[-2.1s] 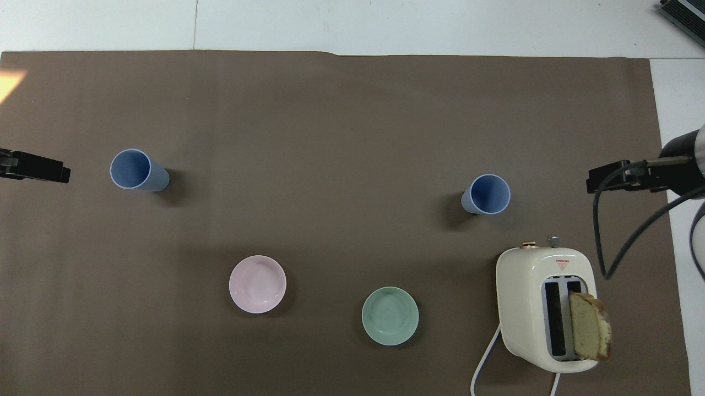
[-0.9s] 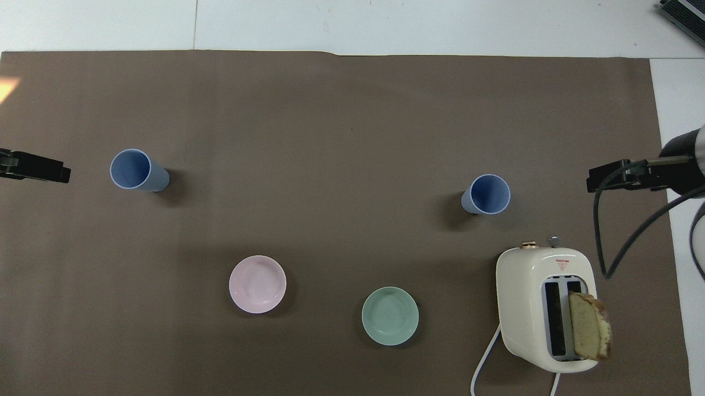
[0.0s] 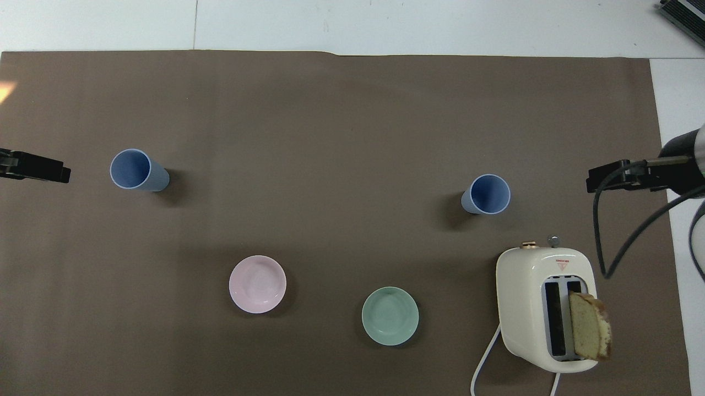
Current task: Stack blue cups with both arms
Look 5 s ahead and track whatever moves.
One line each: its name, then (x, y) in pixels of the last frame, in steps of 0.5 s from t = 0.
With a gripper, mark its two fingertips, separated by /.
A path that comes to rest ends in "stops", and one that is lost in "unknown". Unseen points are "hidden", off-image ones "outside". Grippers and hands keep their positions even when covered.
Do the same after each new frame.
robot's left gripper: (63, 175)/(4, 168) (63, 175)/(4, 168) (63, 175)/(4, 168) (63, 175)/(4, 168) (63, 175)/(4, 168) (63, 175)/(4, 168) (63, 175)/(3, 168) (62, 175)/(3, 168) (62, 169)/(3, 162) (90, 169)/(38, 162) (129, 156)/(85, 152)

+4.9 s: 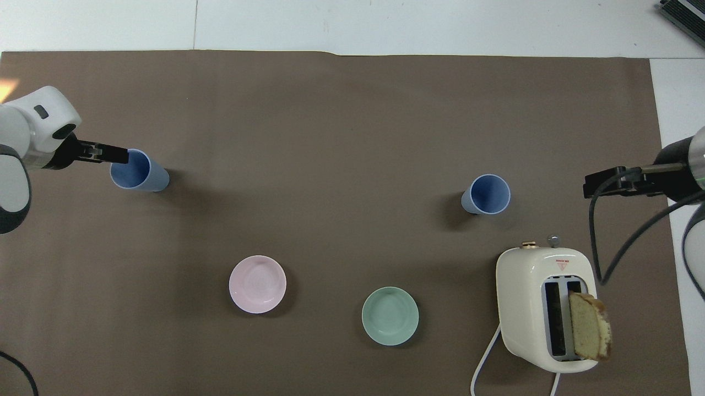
blue cup: (139, 171) (139, 171) (140, 166) (152, 158) (223, 162) (299, 182) (327, 204) stops
robot's left gripper: (122, 157)/(77, 152) (138, 163)/(98, 160) (130, 168)/(123, 167) (128, 157)/(127, 157) (209, 162)/(208, 162) (287, 186)/(286, 186) (315, 201)/(306, 202) (301, 180)/(259, 184) (200, 183)/(151, 182) (97, 180)/(40, 177) (58, 181)/outside
robot's right gripper: (648, 191)/(588, 192) (648, 191)/(588, 192) (648, 191)/(588, 192) (648, 191)/(588, 192) (648, 191)/(588, 192) (648, 191)/(588, 192) (648, 191)/(589, 192) (644, 190)/(586, 190) (599, 187)/(550, 186) (541, 183)/(500, 183) (520, 189)/(488, 189)

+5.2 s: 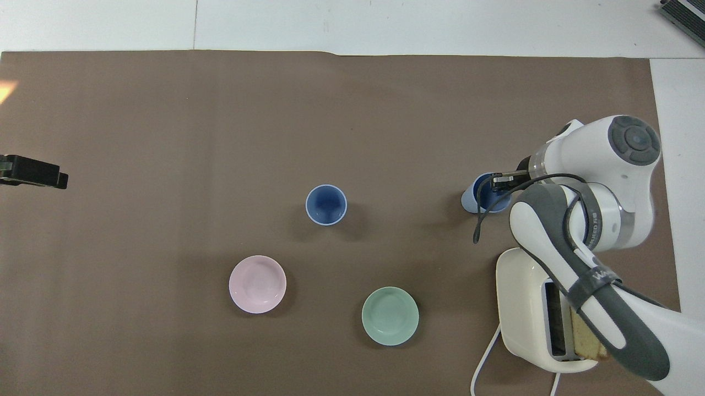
blue cup: (486, 194) (471, 179) (437, 171) (370, 181) (331, 192) (325, 194) (326, 198) (326, 206) stops
robot's right gripper: (513, 189)/(493, 189) (502, 185)/(500, 185) (459, 170)/(457, 170) (393, 183)/(390, 183) (350, 203)/(347, 203) (348, 198)/(346, 197) (348, 198)/(346, 197) (354, 202)/(334, 199) (380, 198)/(334, 191) (471, 187)/(415, 182) (599, 179)/(536, 179)

